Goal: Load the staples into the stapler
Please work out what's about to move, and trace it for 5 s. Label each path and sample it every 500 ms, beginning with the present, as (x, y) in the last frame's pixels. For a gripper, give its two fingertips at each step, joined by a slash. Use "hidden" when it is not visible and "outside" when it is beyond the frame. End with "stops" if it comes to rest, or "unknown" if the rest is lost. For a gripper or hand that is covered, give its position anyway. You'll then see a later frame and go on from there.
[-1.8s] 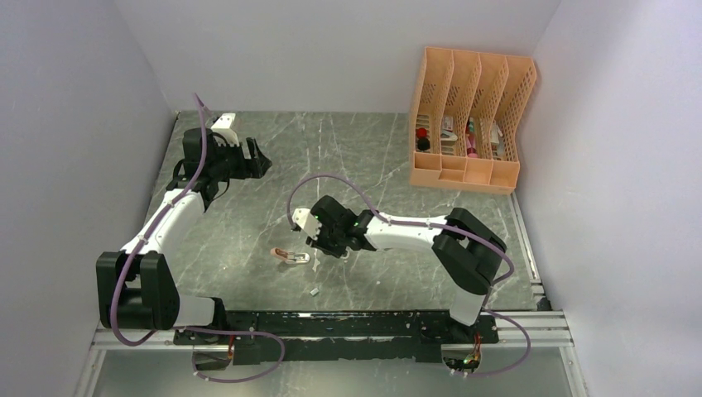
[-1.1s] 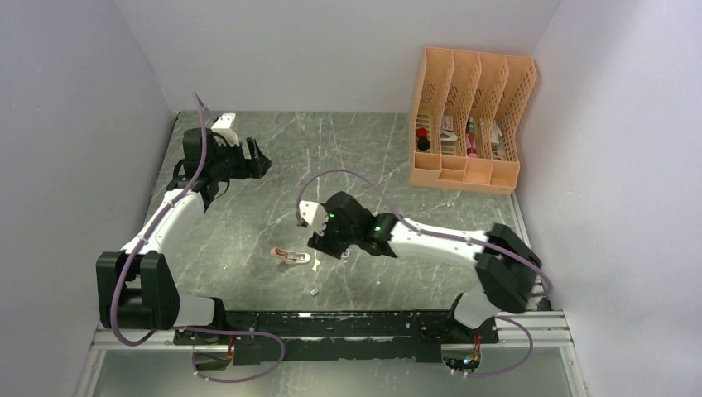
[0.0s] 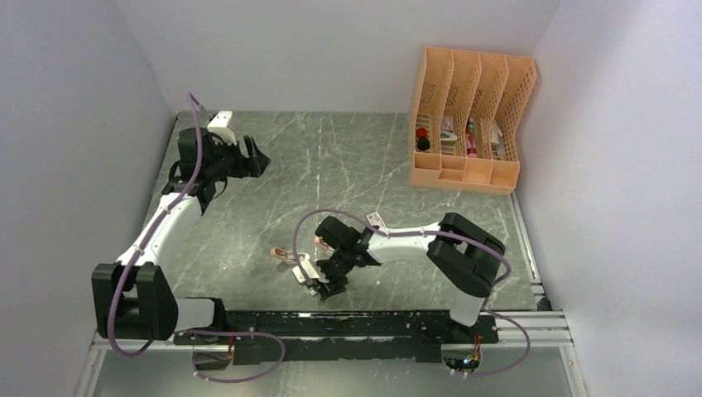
robot's right gripper: (320, 300)/(313, 289) (317, 298)/(312, 291) (315, 297)/(312, 292) (318, 292)/(316, 289) (338, 253)/(338, 249) (349, 243)/(350, 240) (341, 247)/(342, 243) stops

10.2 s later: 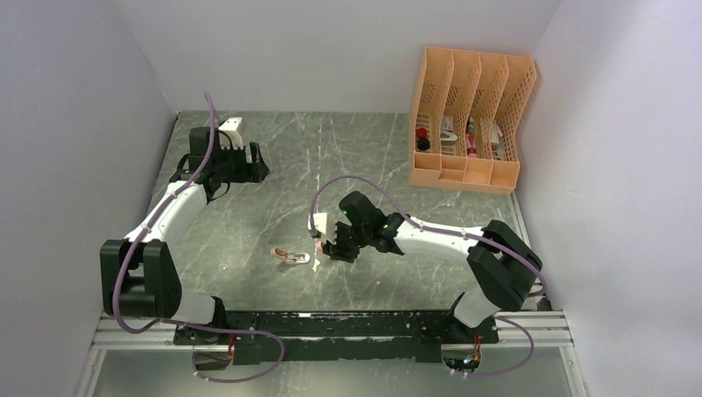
pink and white stapler: (331, 251) (331, 252) (331, 252) (331, 251) (331, 251) (331, 251) (330, 248) (322, 224) stops
robot's right gripper: (330, 258)/(331, 246) (328, 261)/(329, 247) (327, 254)/(329, 239) (322, 242)/(339, 226) (322, 241)/(344, 232) (323, 248)/(340, 240) (327, 245)/(335, 242) (312, 228)/(318, 222) (307, 232)/(312, 225) (299, 240)/(304, 231) (317, 233)/(321, 225)

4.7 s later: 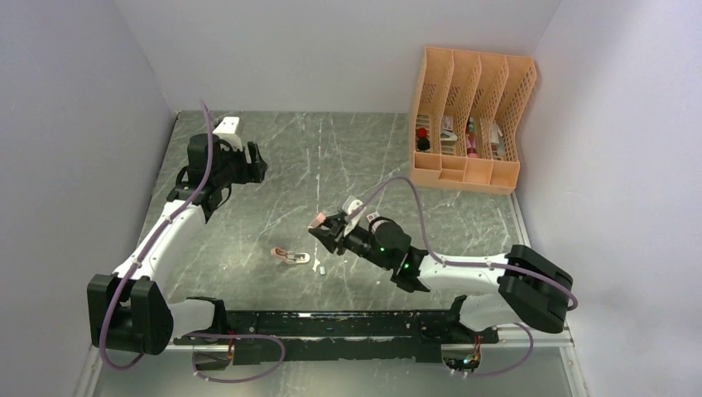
pink and white stapler: (320, 223) (317, 229) (317, 237) (321, 243) stops
robot's right gripper: (309, 228)/(315, 220) (322, 247)/(324, 238) (317, 250)/(318, 242) (315, 261)/(320, 236) (319, 207)/(346, 185) (315, 271)/(343, 259) (313, 274)/(336, 266) (322, 270)/(329, 267) (321, 269)/(325, 267) (314, 281)/(316, 278) (286, 288)/(287, 285)

